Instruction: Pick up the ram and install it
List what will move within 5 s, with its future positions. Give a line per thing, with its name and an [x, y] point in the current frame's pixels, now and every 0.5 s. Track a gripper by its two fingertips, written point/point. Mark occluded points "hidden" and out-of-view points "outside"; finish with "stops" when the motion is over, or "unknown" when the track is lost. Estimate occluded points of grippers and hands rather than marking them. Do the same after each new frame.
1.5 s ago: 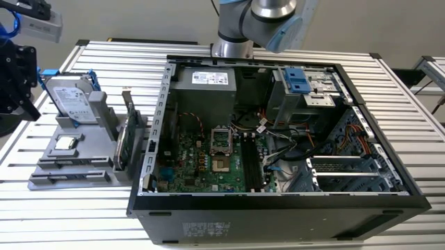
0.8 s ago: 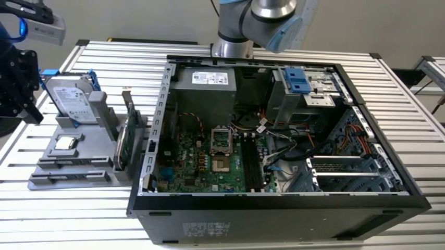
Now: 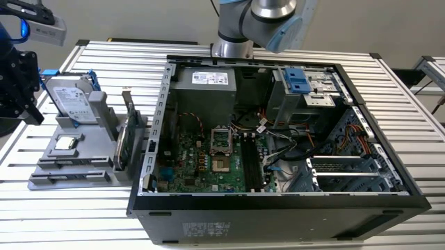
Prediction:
gripper: [41, 106]/[20, 137] [43, 99]/[15, 141] [43, 99]/[15, 141] [44, 101]/[17, 143] [46, 103]/[21, 145] [47, 105]/[23, 147] [49, 107]/[25, 148] [50, 109]/[27, 150] [51, 111]/[29, 152] [53, 112]/[31, 153] [54, 114]/[33, 155]

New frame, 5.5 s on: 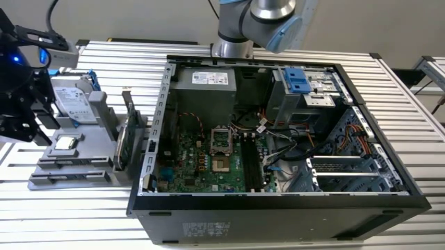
gripper: [55, 115]/[34, 156] [56, 117]/[35, 157] [57, 117]/[36, 158] [58, 119]/[37, 159] [59, 120]/[39, 161] [60, 122]/[40, 162] [61, 123]/[41, 163] stops

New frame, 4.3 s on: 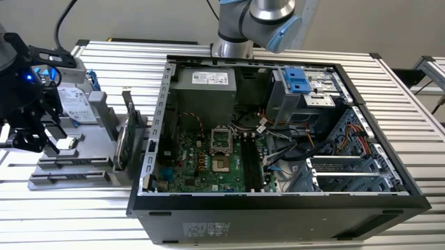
gripper: [62, 125]/[43, 165] [62, 125]/[43, 165] [62, 125]/[44, 165] [63, 126]/[45, 166] [64, 128]/[45, 168] [65, 130]/[47, 170] [66, 132]/[48, 172] [67, 133]/[49, 173] [68, 135]/[51, 174] [69, 136]/[52, 176] [70, 138]/[54, 177]

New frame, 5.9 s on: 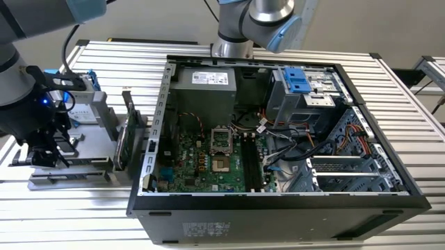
gripper: [70, 140]/[56, 179] [71, 141]/[57, 180] [72, 143]/[58, 182] [72, 144]/[59, 183] [73, 146]/[61, 185] [74, 147]/[62, 186] [74, 150]/[62, 188] [75, 152]/[62, 191] [75, 155]/[63, 194] stops

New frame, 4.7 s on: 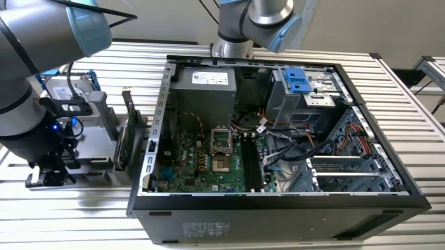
gripper: [76, 157]/[64, 196] [77, 158]/[65, 197] [77, 158]/[65, 197] [77, 158]/[66, 197] [74, 180]/[74, 180] stops

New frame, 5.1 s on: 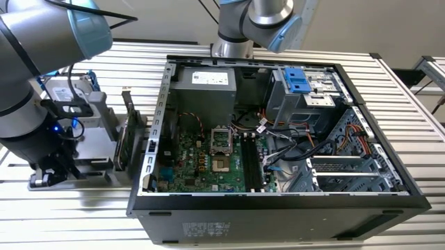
RAM stick: [70, 177] [67, 175] [65, 173] [64, 172] [63, 171] [62, 169] [62, 169] [61, 168] [59, 167] [57, 165] [55, 163]
gripper: [74, 179]/[74, 179] [72, 177]/[72, 177] [71, 175]/[71, 175] [69, 173]/[69, 173] [68, 172]/[68, 172] [68, 172]/[68, 172] [68, 172]/[68, 172] [67, 171]/[67, 171] [65, 170]/[65, 170] [64, 168]/[64, 168] [62, 166]/[62, 166]

